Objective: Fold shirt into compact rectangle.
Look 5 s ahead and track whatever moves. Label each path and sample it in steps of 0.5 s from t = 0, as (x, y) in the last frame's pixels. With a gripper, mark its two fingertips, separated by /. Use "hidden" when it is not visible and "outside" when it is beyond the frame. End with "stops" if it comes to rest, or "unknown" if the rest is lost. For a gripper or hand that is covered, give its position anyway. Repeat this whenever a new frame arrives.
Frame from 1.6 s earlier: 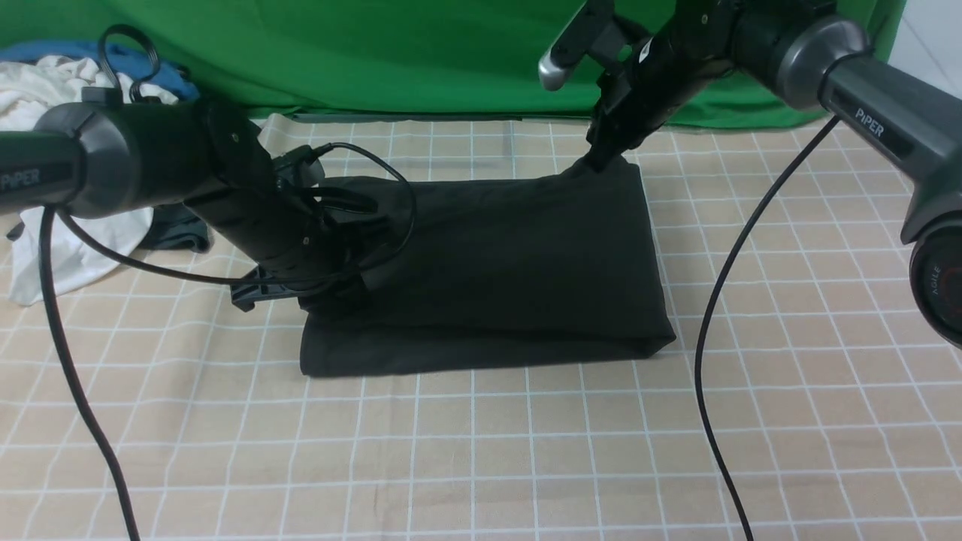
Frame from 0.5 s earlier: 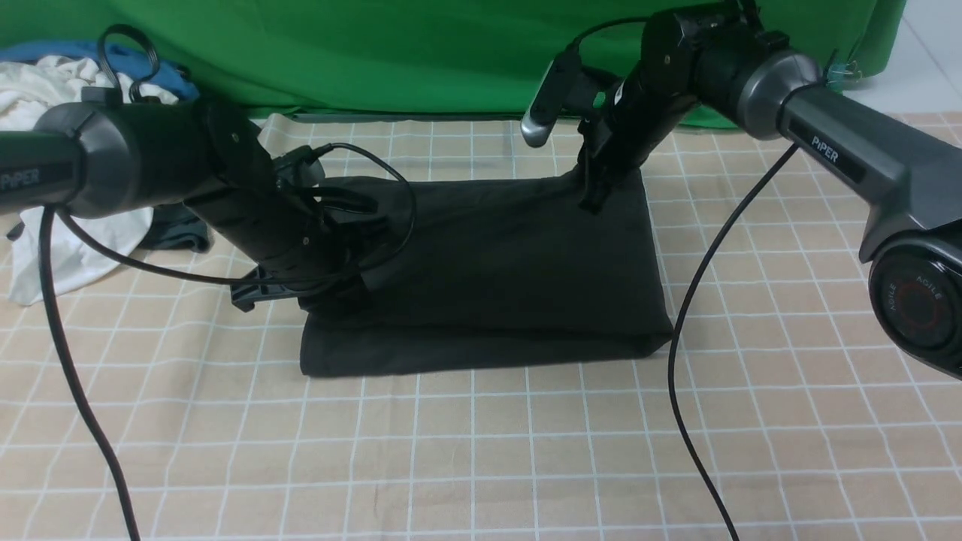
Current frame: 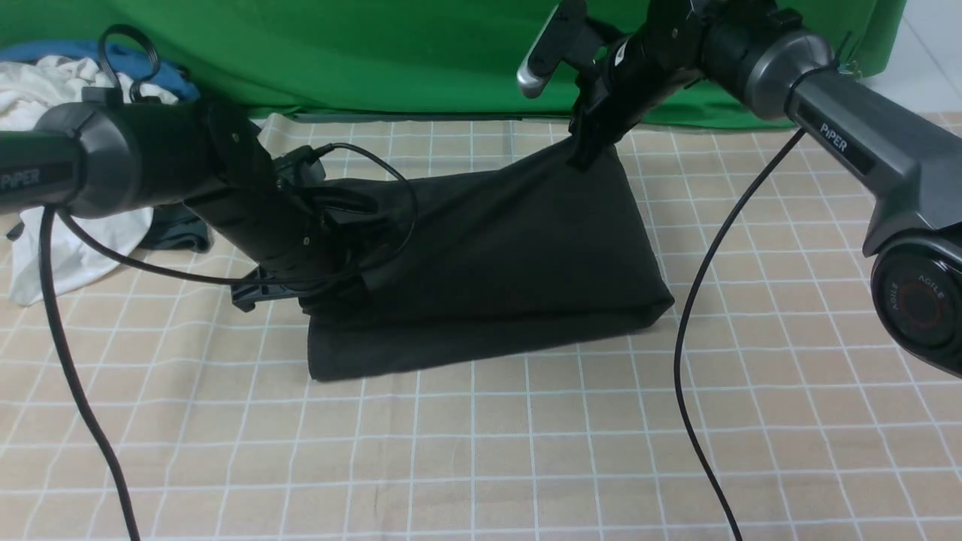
dark gray shirt: (490, 264) (489, 263) (489, 261) (489, 261) (489, 261) (498, 275) (516, 287) stops
robot's left gripper: (362, 307)/(363, 307) (357, 297)/(359, 296) (290, 167)/(291, 167) (243, 361)/(245, 361) (204, 379)/(205, 378) (199, 395)/(200, 395) (238, 321)/(239, 320) (334, 227)/(360, 217) (336, 264)/(375, 256) (354, 264)/(361, 263) (355, 275)/(369, 274)
robot's right gripper: (580, 129)/(582, 126) (583, 131)/(602, 114) (725, 23)/(729, 20) (699, 220)/(729, 216) (620, 297)/(660, 289) (657, 327)/(664, 326) (676, 326)/(718, 318) (737, 263)/(776, 250) (739, 279)/(776, 264) (734, 268)/(772, 253) (734, 267)/(772, 253)

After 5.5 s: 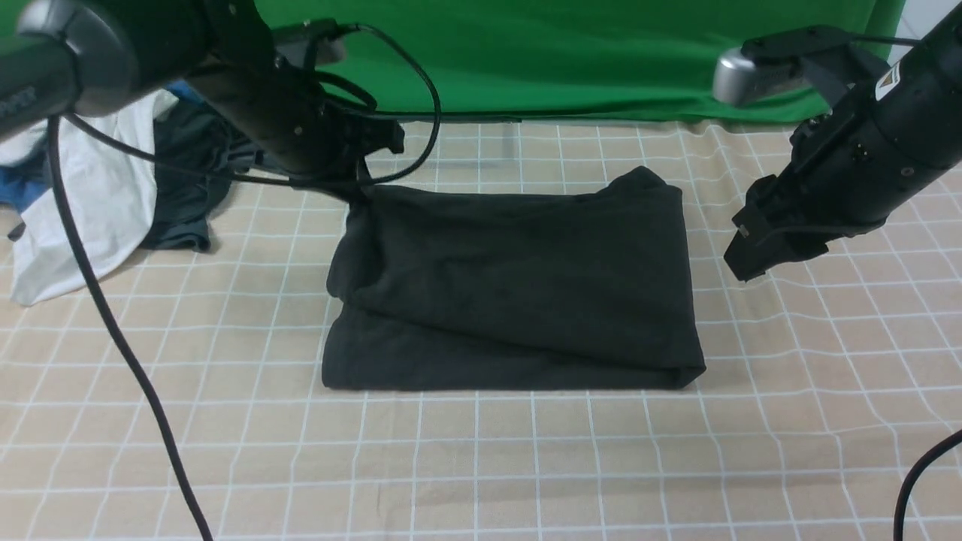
robot's left gripper: (360, 192)/(364, 192) (351, 214)/(357, 214) (338, 188)/(359, 185) (352, 321)/(353, 321) (296, 175)/(297, 175) (67, 246)/(69, 245) (21, 293)/(23, 292) (20, 292)/(22, 291) outside (44, 463)/(47, 462) (43, 463)/(45, 462)
robot's right gripper: (731, 261)/(769, 247) (729, 257)/(767, 244) (730, 256)/(766, 244) (792, 189)/(796, 187) outside outside outside outside outside outside outside

